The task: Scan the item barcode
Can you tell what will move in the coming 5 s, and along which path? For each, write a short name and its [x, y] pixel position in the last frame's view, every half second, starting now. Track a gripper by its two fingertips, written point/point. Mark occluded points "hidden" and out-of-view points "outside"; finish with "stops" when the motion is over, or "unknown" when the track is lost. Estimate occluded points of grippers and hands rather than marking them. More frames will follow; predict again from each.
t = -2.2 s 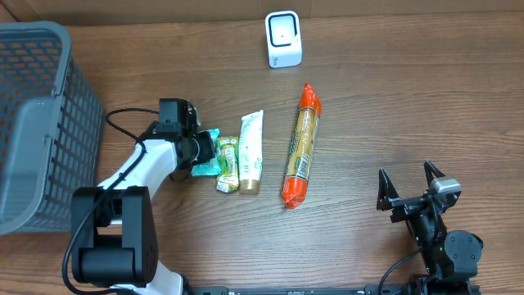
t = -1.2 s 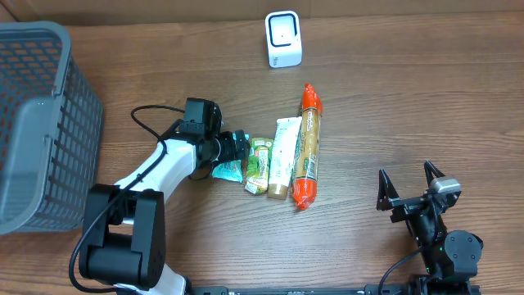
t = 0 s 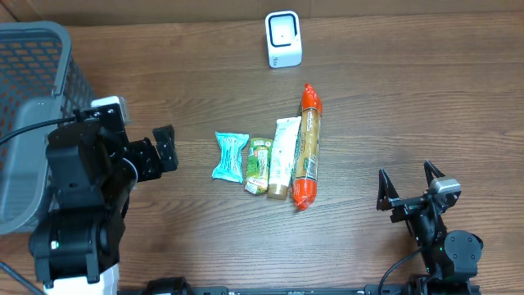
robot's left gripper: [119, 142]/[168, 131] [129, 147]/[177, 141] [118, 137]/[166, 139] [114, 142]/[154, 138] [117, 145]/[156, 140] [103, 151]/[143, 138] [99, 153]/[139, 138] stops
robot's right gripper: [382, 170]/[424, 163] [382, 170]/[424, 163] [382, 170]/[424, 163] [382, 170]/[424, 163] [382, 170]/[424, 163] [382, 170]/[424, 163] [382, 170]/[424, 163] [382, 170]/[424, 163] [382, 170]/[424, 163] [374, 173]/[414, 161] [366, 155]/[402, 143]

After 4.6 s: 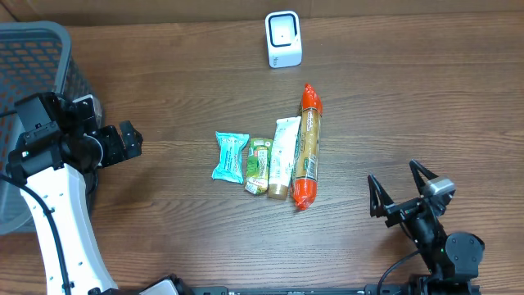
spaghetti pack with orange ends: [308, 146] [308, 146] [308, 146] [308, 146] [308, 146] [309, 147] [316, 148] [335, 142] stops
robot's right gripper: [370, 175]/[409, 162] [363, 146]/[397, 137] [350, 113]/[378, 118] [310, 132]/[341, 137] [303, 144]/[328, 152] [306, 148]/[318, 152] [328, 149]/[328, 149] [316, 146]/[335, 144] [320, 136]/[346, 135] [318, 140]/[343, 137] [328, 135]/[331, 135]

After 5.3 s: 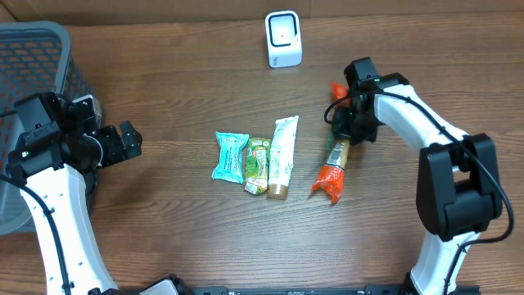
spaghetti pack with orange ends: [339, 143] [351, 152] [352, 152] [352, 152] [352, 152] [352, 152] [362, 168] [368, 175] [369, 175] [369, 175] [373, 167]
robot's right gripper: [341, 138]/[344, 139] [352, 138]/[368, 148] [348, 148]/[363, 153] [345, 157]/[361, 161] [339, 123]/[367, 126] [348, 117]/[371, 119] [376, 157]/[403, 164] [353, 153]/[378, 155] [313, 189]/[335, 184] [299, 206]/[319, 197] [304, 160]/[329, 150]

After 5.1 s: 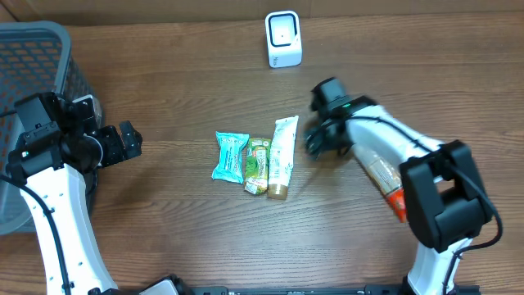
spaghetti pack with orange ends: [374, 166] [389, 157] [389, 157] [382, 155] [366, 156] [365, 166] [374, 176] [368, 175] [362, 175] stops
robot's right gripper: [314, 147]/[340, 138] [343, 102]/[373, 106] [397, 137]/[424, 152] [383, 158]/[403, 171] [358, 160]/[360, 161] [373, 173]/[375, 174] [369, 179]/[378, 179] [344, 176]/[381, 176] [342, 175]/[376, 180] [348, 177]/[370, 182] [355, 172]/[382, 177]

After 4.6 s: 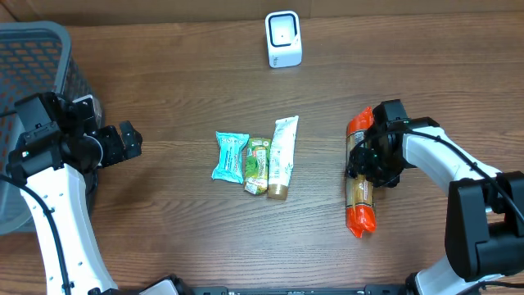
spaghetti pack with orange ends: [360, 172] [360, 172] [360, 172] [360, 172] [351, 162] [342, 152] [332, 134] [326, 108] [333, 60] [326, 22] [318, 47]
robot's right gripper: [348, 176]/[370, 182] [355, 174]/[382, 180] [347, 185]/[371, 190] [345, 180]/[371, 186] [351, 181]/[354, 182] [337, 169]/[341, 169] [323, 152]/[326, 151] [320, 132]/[323, 131] [324, 85]/[329, 84] [334, 26]/[337, 23] [331, 48]/[332, 45]

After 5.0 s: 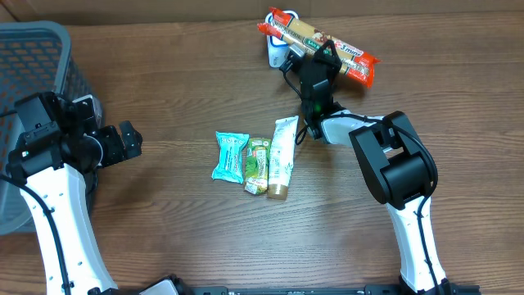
spaghetti pack with orange ends: [318, 47] [315, 35] [314, 10] [320, 23] [379, 27] [437, 32] [462, 99] [451, 102] [440, 104] stops
robot's right gripper: [331, 48]/[332, 45] [328, 33]/[330, 31] [322, 11]/[324, 8] [322, 21]/[324, 18] [329, 32]/[332, 29] [414, 22]/[421, 22] [448, 103]/[449, 108] [435, 97]/[439, 109] [397, 93]/[407, 108] [300, 122]/[325, 129] [281, 134]/[302, 141]

